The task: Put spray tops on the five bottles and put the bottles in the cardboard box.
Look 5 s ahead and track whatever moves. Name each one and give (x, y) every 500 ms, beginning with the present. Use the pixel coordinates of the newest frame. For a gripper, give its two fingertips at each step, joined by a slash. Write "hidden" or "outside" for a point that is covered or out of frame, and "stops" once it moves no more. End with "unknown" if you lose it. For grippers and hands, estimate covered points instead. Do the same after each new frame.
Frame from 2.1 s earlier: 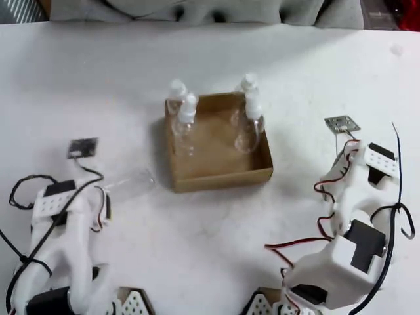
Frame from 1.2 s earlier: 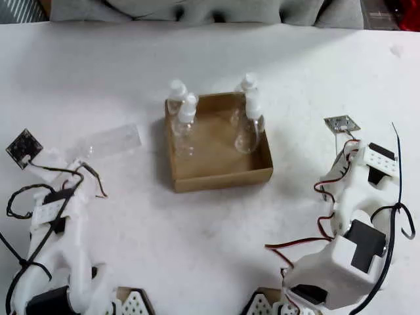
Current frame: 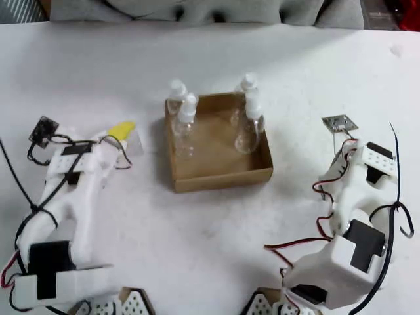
clear plastic bottle: (109, 148) (109, 148) (110, 153) (114, 169) (115, 177) (115, 181) (114, 182) (110, 181) (112, 184) stops
left gripper: (98, 158)/(136, 124) (90, 156)/(125, 122) (83, 155)/(113, 125) (86, 160)/(109, 142) (97, 163)/(124, 155) (104, 162)/(138, 163) (101, 163)/(136, 165) (97, 165)/(131, 165) (98, 168)/(144, 173) (98, 167)/(131, 175) (97, 167)/(138, 175)
right gripper: (324, 198)/(337, 202) (323, 198)/(336, 202) (322, 198)/(335, 202) (321, 201)/(335, 204) (319, 204)/(335, 208) (319, 203)/(335, 207) (317, 201)/(334, 205) (316, 199)/(333, 204) (318, 195)/(337, 200) (317, 195)/(337, 200) (321, 198)/(341, 203)

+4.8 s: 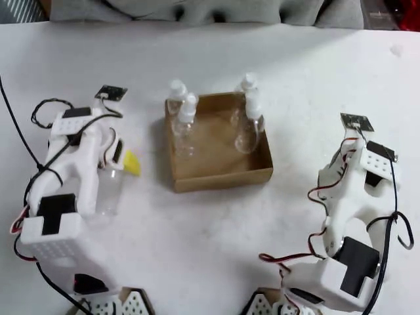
clear plastic bottle: (110, 184) (109, 184) (104, 184) (104, 184) (104, 184) (104, 184) (98, 171) (107, 148) (120, 131) (148, 138) (164, 154)
white spray top: hidden hidden hidden hidden hidden hidden hidden (322, 142) (336, 106) (333, 77) (267, 80)
left gripper: (98, 167)/(139, 175) (96, 167)/(137, 175) (94, 165)/(125, 174) (94, 165)/(125, 173) (94, 165)/(125, 173) (94, 165)/(125, 173) (85, 144)/(121, 146) (91, 123)/(129, 123) (104, 108)/(146, 111) (136, 112)/(177, 122) (157, 129)/(194, 144)
right gripper: (320, 197)/(340, 202) (322, 200)/(342, 205) (322, 200)/(342, 205) (327, 205)/(343, 210) (331, 207)/(345, 212) (334, 205)/(347, 210) (330, 199)/(343, 202) (317, 161)/(335, 165) (326, 95)/(348, 101) (317, 65)/(353, 72) (246, 73)/(287, 70)

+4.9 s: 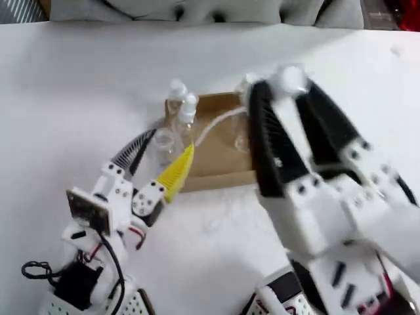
clear plastic bottle: (163, 154) (165, 157) (164, 158) (162, 160) (164, 162) (164, 155) (164, 145) (163, 136) (166, 139) (171, 138) (176, 133)
white spray top: (282, 87) (204, 50) (185, 73) (171, 101) (178, 125) (169, 126) (164, 115) (160, 103) (163, 106) (169, 106) (176, 103)
left gripper: (156, 129)/(194, 143) (159, 132)/(195, 146) (159, 132)/(195, 147) (158, 133)/(195, 148) (161, 134)/(196, 149) (156, 127)/(193, 139) (152, 118)/(190, 127) (149, 109)/(189, 115) (153, 113)/(191, 118) (158, 112)/(195, 118) (163, 108)/(200, 115)
right gripper: (261, 81)/(304, 78) (186, 41)/(221, 37) (169, 68)/(198, 62) (157, 99)/(181, 91) (162, 114)/(190, 98) (221, 117)/(253, 103) (266, 145)/(291, 138) (305, 179)/(319, 181) (307, 191)/(319, 194) (304, 195)/(315, 197) (303, 195)/(314, 198)

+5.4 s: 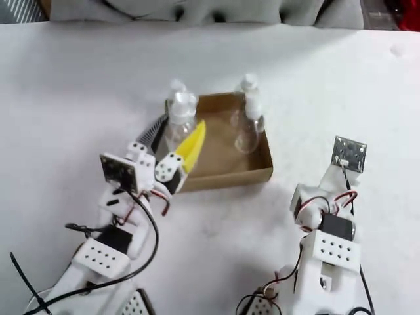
clear plastic bottle: (180, 138) (181, 141) (185, 147) (186, 151) (186, 152) (186, 153) (186, 156) (186, 160) stops
white spray top: (181, 108) (182, 111) (188, 117) (189, 122) (189, 124) (189, 125) (190, 130) (191, 138) stops
left gripper: (167, 114)/(203, 120) (170, 116)/(204, 123) (176, 124)/(206, 131) (177, 128)/(207, 135) (177, 129)/(207, 137) (178, 131)/(207, 139) (178, 133)/(210, 142) (178, 136)/(216, 149) (177, 139)/(218, 153) (174, 142)/(216, 157) (168, 146)/(212, 162)

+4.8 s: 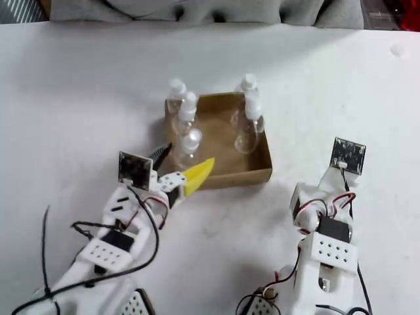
left gripper: (171, 143)/(214, 158) (164, 150)/(209, 167) (138, 165)/(185, 176) (95, 176)/(145, 175) (90, 191)/(142, 188) (94, 198)/(135, 198) (96, 203)/(110, 204) (98, 205)/(108, 207) stops
right gripper: (302, 192)/(313, 195) (302, 192)/(313, 195) (303, 190)/(313, 192) (305, 183)/(311, 186) (293, 193)/(299, 195) (278, 210)/(285, 211) (279, 217)/(285, 218) stops

